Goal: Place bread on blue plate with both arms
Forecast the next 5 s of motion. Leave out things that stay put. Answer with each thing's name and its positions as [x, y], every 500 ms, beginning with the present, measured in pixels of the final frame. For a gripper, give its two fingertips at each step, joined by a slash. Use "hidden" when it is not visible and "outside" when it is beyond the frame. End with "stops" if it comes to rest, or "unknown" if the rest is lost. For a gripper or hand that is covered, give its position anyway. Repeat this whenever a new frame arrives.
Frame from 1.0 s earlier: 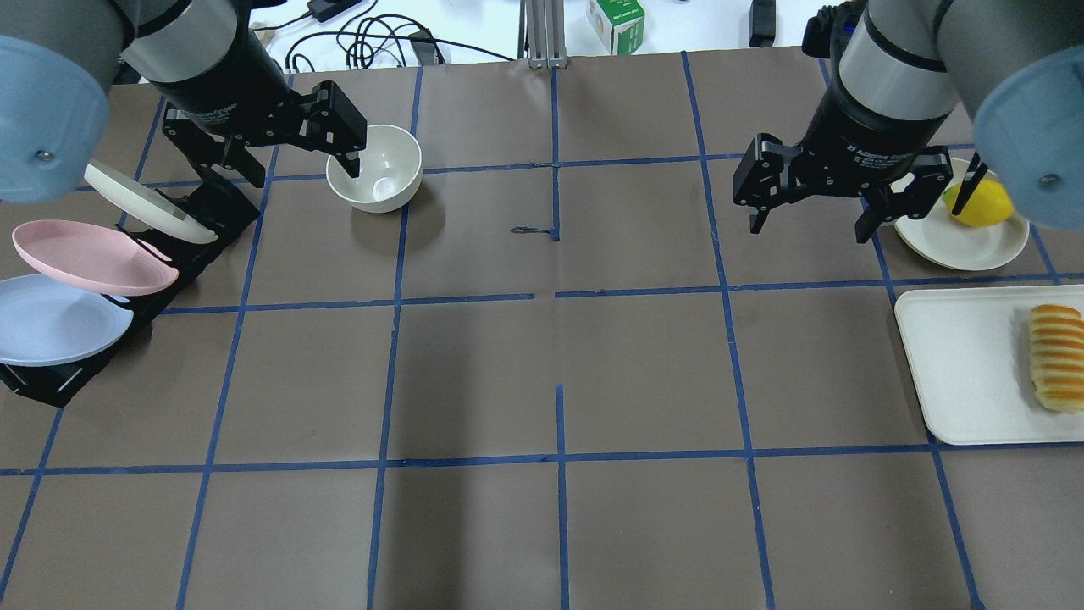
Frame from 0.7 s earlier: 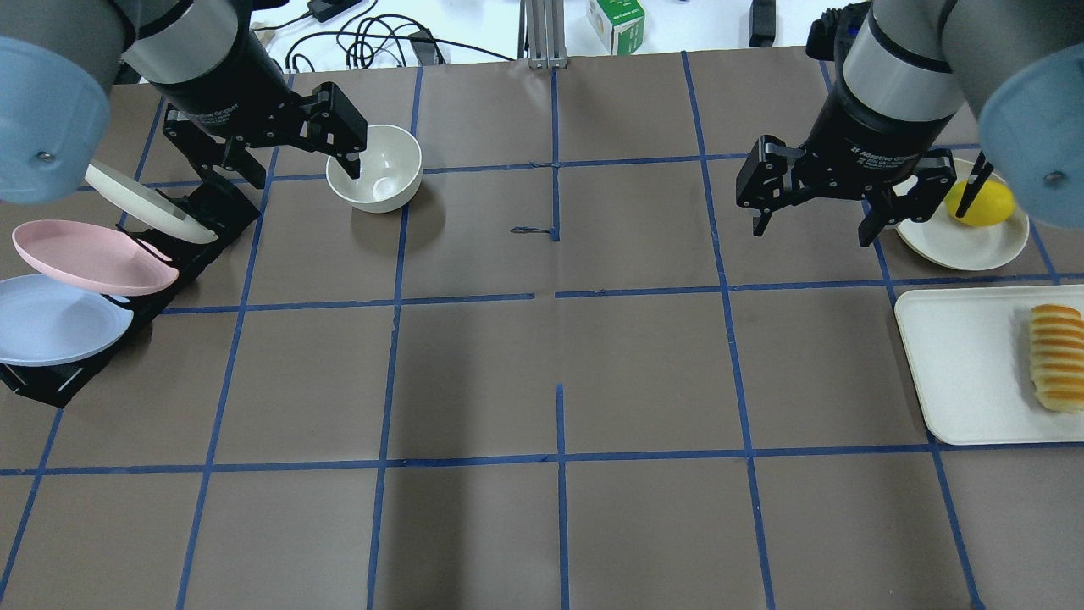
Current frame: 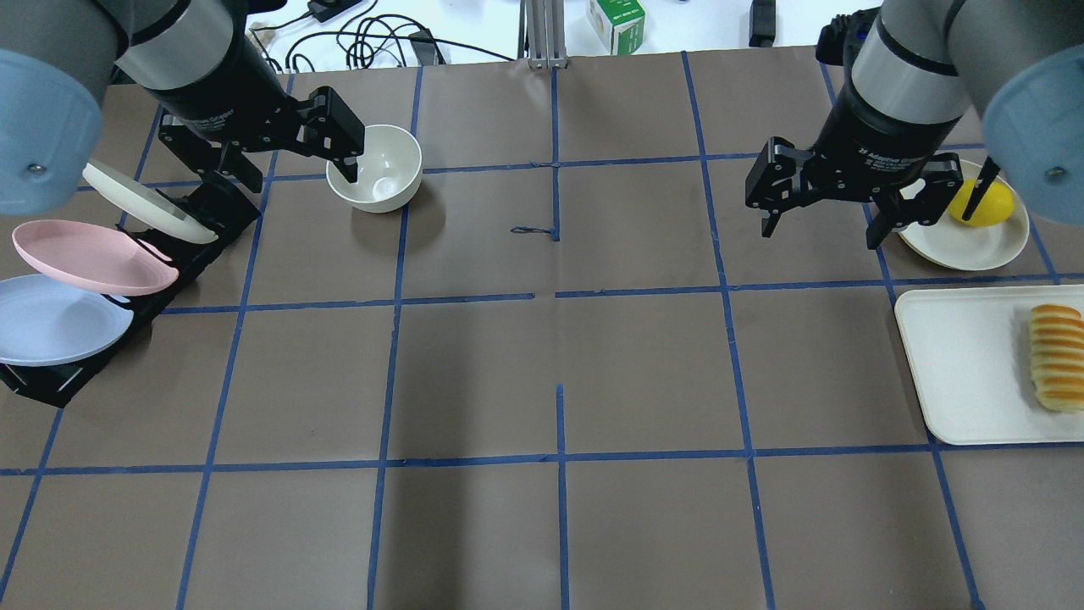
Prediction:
striped bread loaf: [1059, 358] [1059, 358] [1059, 358] [1059, 358] [1059, 358] [1060, 359] [1066, 364] [1071, 344] [1043, 271] [974, 225] [903, 221]
blue plate: [51, 320] [51, 320] [51, 320] [51, 320] [51, 320] [49, 321] [43, 322] [35, 322] [18, 313] [9, 318] [91, 342]
robot's left gripper: [260, 182]/[348, 172] [184, 161]/[270, 143] [29, 212]/[116, 179] outside outside outside outside outside outside outside outside
robot's right gripper: [769, 232]/[865, 244] [919, 227]/[1016, 249] [1048, 264]/outside [1067, 298]/outside [1041, 318]/outside [1035, 339]/outside [1047, 360]/outside [1065, 342]/[1077, 345] [1037, 272]/[1050, 273] [964, 223]/[973, 223] [896, 216]/[905, 216]

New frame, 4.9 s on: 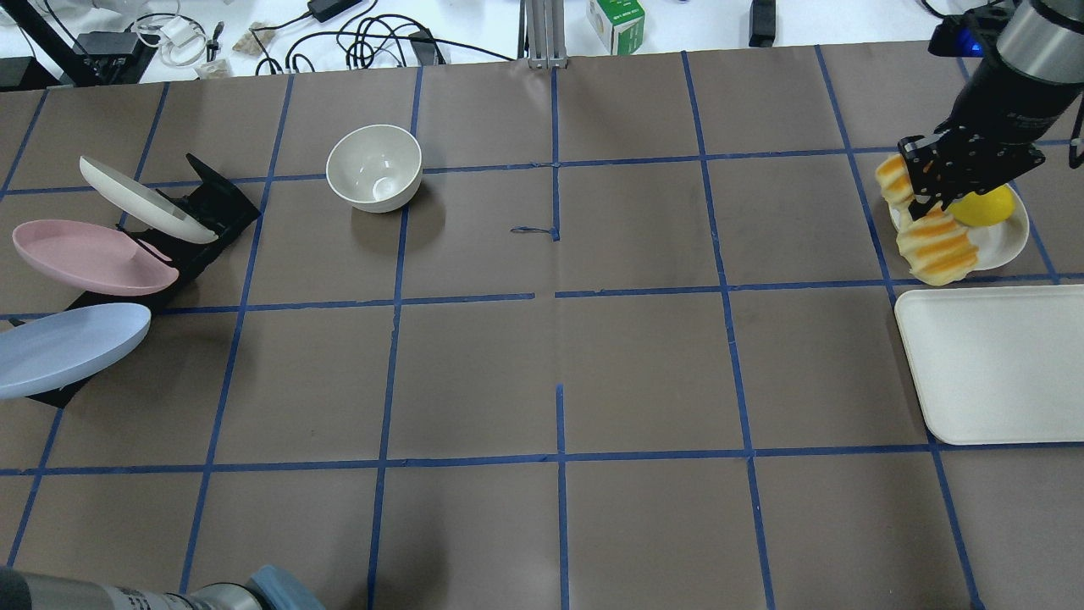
striped bread loaf: [925, 220] [831, 225] [791, 231] [752, 238] [702, 246] [646, 258] [594, 278] [568, 288] [550, 298] [568, 305] [570, 304]
blue plate: [58, 351] [198, 313] [369, 275] [500, 263] [556, 278] [559, 288] stops
robot's left gripper: outside [113, 362]/[113, 362] [305, 311]/[305, 311] [455, 291]/[455, 291] [502, 315]/[502, 315] [484, 320]/[503, 304] [402, 270]/[459, 236] [327, 229]/[403, 196] [303, 237]/[387, 204] [276, 235]/[364, 212] [282, 233]/[370, 214]
robot's right gripper: [915, 217]/[924, 218] [818, 220]/[828, 220] [782, 227]/[792, 227] [752, 235]/[761, 235] [696, 241]/[704, 241] [632, 249]/[640, 249] [585, 270]/[592, 271] [547, 284]/[554, 285] [543, 291]/[551, 292] [526, 293]/[578, 302] [535, 262]/[597, 275]

